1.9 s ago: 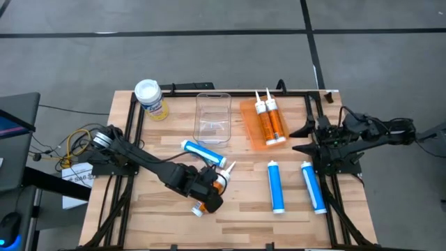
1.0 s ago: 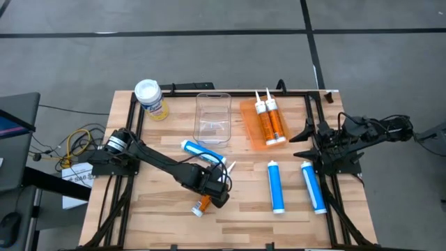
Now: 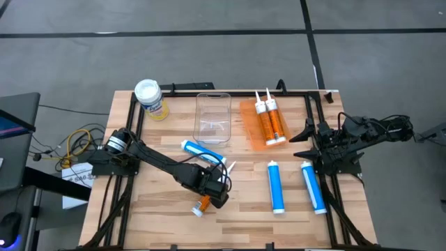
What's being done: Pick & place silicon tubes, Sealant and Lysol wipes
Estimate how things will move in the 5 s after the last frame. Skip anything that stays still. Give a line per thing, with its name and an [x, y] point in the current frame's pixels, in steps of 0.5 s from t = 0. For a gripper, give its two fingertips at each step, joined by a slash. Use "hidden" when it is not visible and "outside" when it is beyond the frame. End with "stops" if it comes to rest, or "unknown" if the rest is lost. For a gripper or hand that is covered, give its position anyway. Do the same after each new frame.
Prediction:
orange sealant tube with white nozzle: [214, 190] [214, 190] [214, 190] [214, 190] [214, 190] [212, 192] [219, 191] [240, 161] [254, 139] [259, 134] [260, 133]
robot's left gripper: [207, 187]/[217, 196] [207, 188]/[218, 198] [209, 189]/[220, 199] [208, 190]/[219, 199] [206, 192]/[217, 201] [206, 194]/[213, 200] [214, 194]/[221, 201] [233, 163]/[240, 170] [253, 138]/[260, 146] [258, 135]/[265, 143] [258, 133]/[264, 142]
robot's right gripper: [293, 155]/[288, 143] [293, 155]/[288, 143] [293, 155]/[288, 143] [293, 155]/[288, 143] [293, 155]/[288, 143] [293, 155]/[288, 143] [293, 155]/[288, 143] [291, 156]/[286, 144] [282, 153]/[279, 142] [278, 141]/[276, 130] [275, 136]/[273, 124]

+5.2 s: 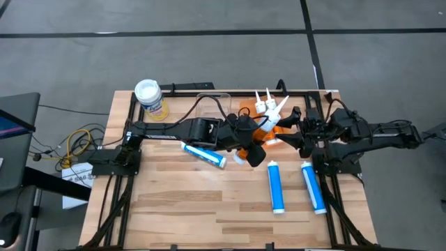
orange sealant tube with white nozzle: [260, 132] [262, 131] [263, 130] [265, 129] [266, 128] [266, 128] [265, 125] [263, 120] [258, 114] [254, 109] [255, 115]
robot's left gripper: [258, 133]/[264, 141] [260, 132]/[266, 141] [265, 131]/[271, 140] [265, 132]/[272, 141] [265, 133]/[271, 142] [263, 132]/[270, 142] [257, 128]/[268, 143] [228, 109]/[243, 123] [205, 112]/[222, 122] stops
robot's right gripper: [275, 135]/[272, 124] [272, 130]/[270, 119] [270, 125]/[268, 114] [262, 122]/[260, 111] [260, 122]/[259, 113] [260, 121]/[259, 112] [259, 120]/[259, 111] [258, 110]/[259, 103] [252, 99]/[257, 94] [244, 102]/[249, 98] [244, 109]/[250, 106]

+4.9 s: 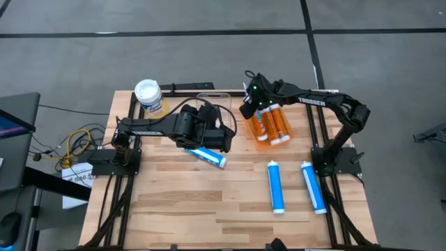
orange sealant tube with white nozzle: [254, 114] [256, 117] [255, 119] [256, 122] stops
robot's left gripper: [205, 112]/[222, 123] [205, 113]/[222, 123] [206, 117]/[222, 128] [206, 118]/[223, 129] [206, 118]/[223, 129] [206, 118]/[223, 129] [208, 126]/[223, 138] [208, 132]/[223, 145] stops
robot's right gripper: [244, 109]/[249, 105] [246, 112]/[252, 107] [246, 112]/[254, 107] [247, 113]/[255, 108] [259, 126]/[265, 118] [272, 124]/[278, 115] [282, 131]/[288, 121] [294, 133]/[301, 125] [284, 145]/[287, 134] [276, 148]/[277, 136] [273, 150]/[272, 138]

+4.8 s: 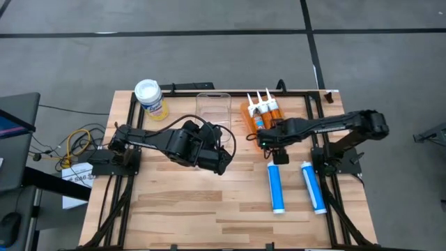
orange sealant tube with white nozzle: [258, 123] [258, 123] [258, 123] [259, 122] [268, 119] [272, 119] [271, 122] stops
orange sealant tube with white nozzle: [268, 120] [268, 120] [268, 120] [269, 120] [278, 119] [283, 120] [282, 122] stops
orange sealant tube with white nozzle: [277, 116] [277, 116] [277, 116] [278, 117] [289, 118] [294, 121] stops
orange plastic tray: [267, 123] [267, 123] [267, 123] [268, 123] [277, 122] [281, 123] [280, 125] stops
robot's right gripper: [275, 149]/[273, 138] [274, 151]/[272, 140] [273, 152]/[271, 143] [272, 147]/[272, 147] [272, 144]/[272, 144] [272, 146]/[272, 146] [273, 151]/[273, 151] [273, 153]/[273, 151] [277, 154]/[277, 145] [300, 168]/[303, 159] [314, 183]/[321, 177]

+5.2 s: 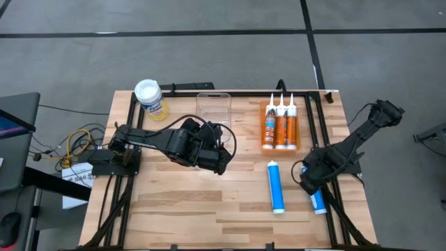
blue silicone tube: [314, 188] [312, 190] [311, 191] [294, 189] [285, 189] [281, 190] [281, 190] [282, 190] [289, 187] [291, 186] [283, 175]
blue silicone tube: [276, 188] [276, 188] [276, 188] [276, 188] [273, 188] [269, 188] stops
robot's right gripper: [316, 186]/[323, 180] [313, 186]/[319, 183] [312, 189]/[317, 186] [300, 187]/[305, 185] [296, 192]/[301, 189] [289, 195]/[295, 189] [286, 196]/[295, 186] [281, 190]/[291, 180] [283, 191]/[294, 180] [287, 186]/[293, 180] [278, 181]/[283, 176]

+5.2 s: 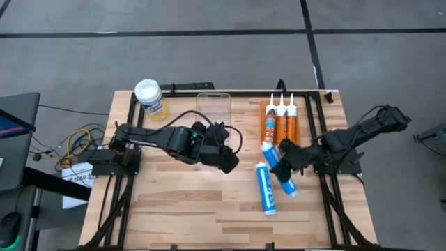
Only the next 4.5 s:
blue silicone tube: [279, 169] [267, 154] [261, 145] [258, 141] [257, 138] [257, 137] [256, 136] [234, 116] [218, 101] [218, 111]
robot's left gripper: [218, 136]/[232, 150] [241, 143]/[251, 160] [238, 121]/[248, 137] [243, 119]/[250, 135] [257, 118]/[263, 135] [265, 122]/[271, 138] [264, 119]/[269, 129] [230, 97]/[238, 104] [218, 89]/[226, 92] [216, 104]/[224, 106]
robot's right gripper: [271, 171]/[275, 166] [256, 150]/[259, 144] [253, 150]/[255, 143] [250, 143]/[250, 135] [251, 144]/[250, 136] [249, 144]/[249, 135] [248, 141]/[248, 132] [257, 146]/[260, 136] [258, 150]/[262, 139] [259, 151]/[263, 140]

